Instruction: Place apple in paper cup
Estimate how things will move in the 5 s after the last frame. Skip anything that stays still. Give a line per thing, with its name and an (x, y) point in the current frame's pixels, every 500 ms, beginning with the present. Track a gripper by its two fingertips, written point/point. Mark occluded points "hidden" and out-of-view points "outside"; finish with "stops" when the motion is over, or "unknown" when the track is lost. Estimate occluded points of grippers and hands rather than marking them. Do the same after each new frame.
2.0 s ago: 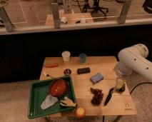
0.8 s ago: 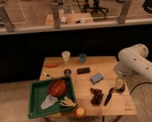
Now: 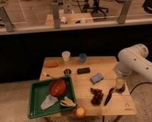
robot's right gripper: (117, 88)/(113, 71) (119, 93)/(114, 75) (114, 99)/(106, 80) (101, 113)/(89, 93) (98, 117)/(84, 97) (93, 116)/(82, 97) (89, 116)/(80, 99) (86, 117)/(77, 101) (85, 119)/(76, 102) (85, 120)/(75, 103) (84, 120)/(75, 104)

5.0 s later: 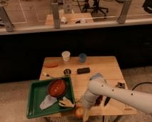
red-yellow apple: (80, 112) (80, 112) (82, 112) (93, 102) (96, 89) (96, 89) (91, 84) (85, 76) (81, 70) (80, 68) (78, 66)
robot's right gripper: (84, 120)/(75, 104) (82, 119)/(75, 107) (81, 114)/(79, 111) (91, 102)/(91, 101) (94, 90)/(94, 89) (94, 90)/(94, 89) (89, 84)/(89, 83) (84, 77)/(84, 76) (81, 70)/(81, 69) (78, 68)/(78, 67) (78, 68)/(78, 67)

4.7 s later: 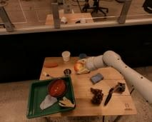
red-yellow apple: (79, 67) (78, 65) (77, 63) (76, 60) (75, 58) (73, 56) (72, 55) (70, 54) (68, 53) (67, 53) (66, 52)
robot's right gripper: (78, 68)/(78, 67) (78, 67)/(78, 66) (77, 63)/(77, 62) (75, 61)/(76, 60) (74, 57)/(74, 56) (72, 56)/(73, 55) (72, 55)/(72, 54) (69, 54)/(69, 53) (67, 53)/(67, 52) (67, 53)/(67, 52) (65, 53)/(66, 52)

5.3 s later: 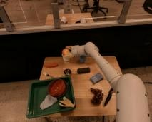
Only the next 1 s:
robot's right gripper: (65, 53)/(66, 51) (64, 56)/(67, 47) (64, 57)/(68, 45)

